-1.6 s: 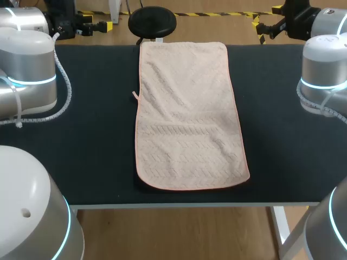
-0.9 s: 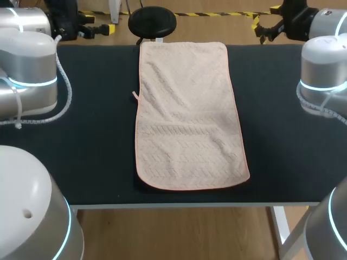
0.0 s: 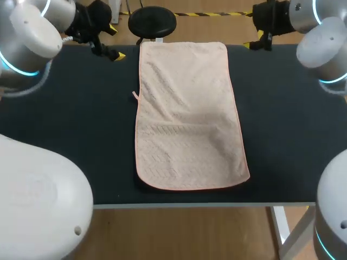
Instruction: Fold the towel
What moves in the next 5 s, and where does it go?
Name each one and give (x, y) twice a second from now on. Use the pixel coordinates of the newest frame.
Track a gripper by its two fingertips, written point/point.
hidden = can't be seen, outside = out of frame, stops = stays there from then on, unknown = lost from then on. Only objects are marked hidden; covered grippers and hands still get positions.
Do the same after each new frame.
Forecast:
pink towel: (189, 117) (189, 117) (189, 117) (189, 117) (189, 117) (189, 117) (189, 117) (189, 117) (189, 117) (189, 117) (188, 93)
left gripper: (125, 56)/(117, 31) (136, 70)/(130, 46) (146, 84)/(143, 61) (153, 91)/(150, 68) (148, 94)/(147, 72) (153, 103)/(152, 80) (150, 106)/(149, 83) (149, 107)/(148, 86) (150, 103)/(149, 90) (151, 98)/(150, 93) outside
right gripper: (243, 44)/(258, 33) (240, 61)/(248, 46) (236, 78)/(238, 59) (234, 88)/(232, 67) (234, 89)/(233, 68) (228, 97)/(227, 75) (228, 101)/(227, 79) (228, 103)/(227, 82) (228, 99)/(227, 86) (228, 95)/(228, 90) outside

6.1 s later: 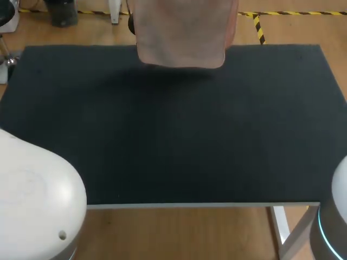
pink towel: (184, 28) (187, 56) (187, 79) (186, 87) (185, 88) stops
left gripper: outside (147, 68)/(147, 64) (144, 77)/(144, 73) (146, 77)/(146, 73) (146, 73)/(146, 64) (141, 78)/(140, 59) (132, 91)/(132, 69) (129, 86)/(131, 67) stops
right gripper: outside (231, 41)/(230, 38) (232, 55)/(230, 52) (231, 65)/(230, 62) (230, 66)/(230, 58) (229, 67)/(232, 52) (230, 74)/(231, 55) (231, 74)/(231, 55) (235, 67)/(239, 48) (238, 67)/(244, 55) (241, 67)/(248, 62)

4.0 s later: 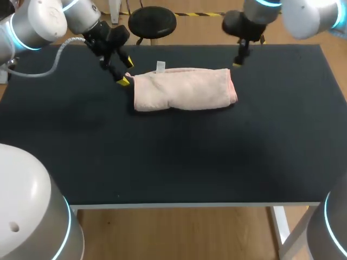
pink towel: (184, 89) (184, 89) (184, 89) (184, 89) (184, 89) (184, 89) (184, 89) (184, 89) (184, 89) (179, 87) (172, 85)
right gripper: (235, 67)/(239, 48) (238, 67)/(244, 55) (241, 67)/(248, 62) (241, 68)/(249, 69) (237, 70)/(245, 78) (232, 72)/(240, 86) (226, 73)/(236, 90) (219, 75)/(232, 90) (217, 77)/(222, 83) (199, 71)/(202, 74) (177, 63)/(179, 67)

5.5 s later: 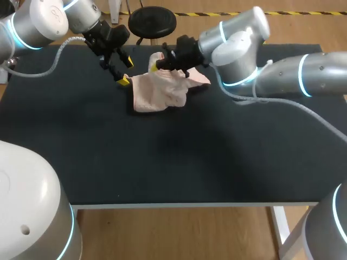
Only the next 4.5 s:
right gripper: (151, 69)/(153, 71) (139, 67)/(146, 73) (156, 61)/(164, 76) (173, 55)/(182, 80) (183, 58)/(191, 85) (188, 64)/(196, 89) (189, 69)/(196, 90) (188, 72)/(193, 86) (184, 73)/(188, 80) (181, 73)/(184, 76)

